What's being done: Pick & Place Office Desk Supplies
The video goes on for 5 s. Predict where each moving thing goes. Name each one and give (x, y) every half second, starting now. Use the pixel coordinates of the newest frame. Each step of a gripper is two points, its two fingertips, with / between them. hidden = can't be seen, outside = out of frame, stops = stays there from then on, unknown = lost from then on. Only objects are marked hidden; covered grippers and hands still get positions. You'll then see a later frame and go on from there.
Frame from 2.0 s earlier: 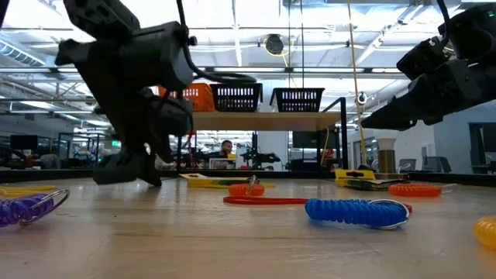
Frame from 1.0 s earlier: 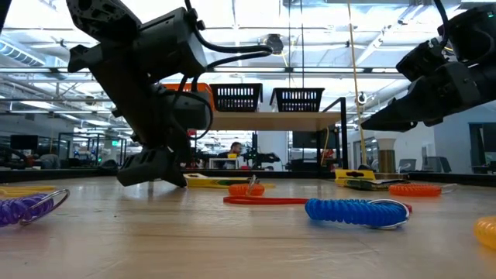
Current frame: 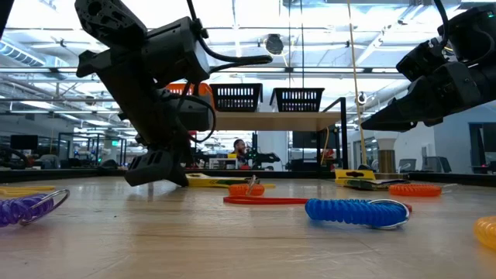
yellow Crayola crayon box: (217, 181) (217, 180) (216, 180) (216, 180) (216, 180) (216, 180) (216, 179) (218, 167) (230, 113) (241, 59) (246, 17)
robot's left gripper: (186, 164)/(180, 186) (181, 166)/(173, 187) (181, 162)/(174, 184) (186, 161)/(182, 182) (188, 161)/(185, 182) (189, 171)/(186, 186) (188, 174)/(185, 181) (186, 177)/(186, 177) (207, 141)/(207, 141) (233, 57)/(233, 57) outside

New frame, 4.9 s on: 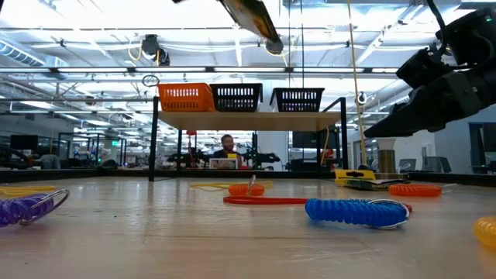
yellow Crayola crayon box: (250, 16) (230, 22) (209, 36) (185, 63) (184, 59) (185, 52) (183, 65) (186, 71) (188, 78) (187, 96) (187, 100)
robot's left gripper: outside (197, 0)/(197, 0) (182, 31)/(182, 31) (181, 42)/(181, 42) (189, 37)/(189, 37) (190, 19)/(190, 19) (193, 41)/(193, 41) (196, 46)/(196, 46) (192, 50)/(195, 47) (189, 48)/(194, 47) (245, 9)/outside
robot's right gripper: (383, 134)/(375, 136) (382, 131)/(374, 134) (379, 127)/(373, 132) (376, 120)/(370, 126) stops

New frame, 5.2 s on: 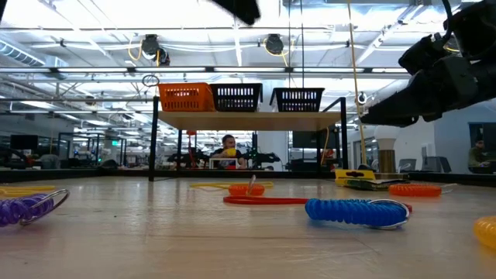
yellow Crayola crayon box: (366, 181) (366, 181) (366, 181) (362, 180) (351, 172) (329, 119) (338, 36) (336, 43) (329, 41) (324, 35) (323, 36)
robot's left gripper: (251, 25)/(258, 20) (237, 58)/(244, 59) (235, 64)/(239, 67) (229, 69)/(232, 70) (228, 70)/(232, 70) (230, 71)/(235, 72) (264, 55)/(274, 53) (295, 7)/outside outside outside (322, 2)/outside
robot's right gripper: (377, 119)/(370, 124) (370, 123)/(369, 118) (374, 155)/(370, 150) (360, 164)/(357, 161) (351, 154)/(351, 154) (343, 81)/(343, 81) (349, 22)/(349, 22) (349, 26)/(349, 26) (348, 23)/(348, 23) (347, 16)/(347, 16) (346, 13)/(346, 13)

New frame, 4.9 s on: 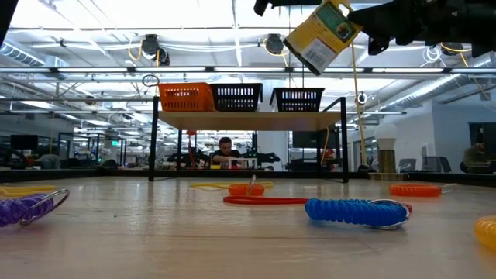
yellow Crayola crayon box: (323, 36) (323, 34) (323, 31) (321, 32) (318, 35) (318, 39) (270, 12) (219, 4) (203, 24) (195, 50) (189, 72)
robot's left gripper: (320, 0)/outside outside (325, 9)/outside (322, 16)/outside (328, 7)/(331, 3) (329, 2)/(329, 2) outside outside (219, 25)/(219, 25) (207, 42)/(207, 42) (198, 70)/(198, 70)
robot's right gripper: (346, 14)/(346, 14) (345, 14)/(345, 14) (343, 14)/(343, 14) (343, 13)/(343, 13) (343, 13)/(343, 13) (344, 10)/(342, 13) (349, 2)/(338, 16) outside/(337, 13) stops

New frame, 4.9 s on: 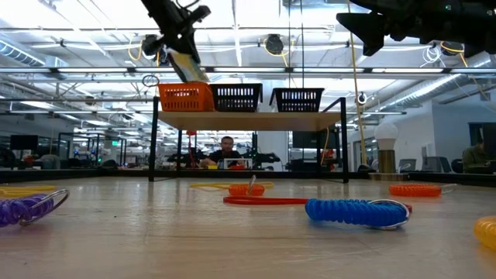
yellow Crayola crayon box: (188, 71) (192, 76) (195, 81) (195, 87) (190, 94) stops
robot's left gripper: (197, 63)/(197, 63) (197, 80)/(197, 80) (203, 75)/(203, 75) (204, 75)/(209, 70) (199, 78)/(209, 70) (203, 13)/(206, 1) (194, 38)/(196, 32) (227, 90)/(229, 87) (236, 86)/(240, 86) (236, 82)/(242, 83) (244, 75)/(250, 76)
robot's right gripper: outside/(336, 14) outside/(336, 14) outside/(336, 14) outside/(336, 14) outside/(336, 15) (345, 13)/(336, 25) (334, 46)/(334, 46) (332, 33)/(334, 35) (333, 27)/(335, 32) stops

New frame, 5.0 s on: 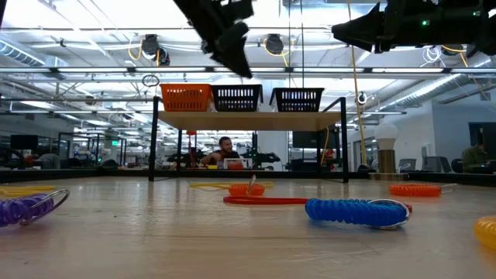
orange coil keychain: (416, 190) (416, 190) (416, 190) (416, 190) (416, 190) (417, 190) (420, 191) (366, 133) (317, 54) (304, 52) (298, 69)
robot's left gripper: (244, 75)/(250, 76) (235, 21)/(235, 15) (141, 38)/(136, 28) (168, 4)/outside outside outside outside outside (175, 1)/outside outside (198, 18)/(206, 13)
robot's right gripper: (333, 27)/(335, 31) (337, 21)/(337, 24) (398, 54)/(386, 68) (414, 132)/(401, 135) (411, 154)/(402, 154) (414, 161)/(405, 161) (419, 182)/(411, 179) (366, 126)/(366, 126) (316, 36)/(316, 36) (313, 50)/(313, 50) (305, 66)/(306, 66)

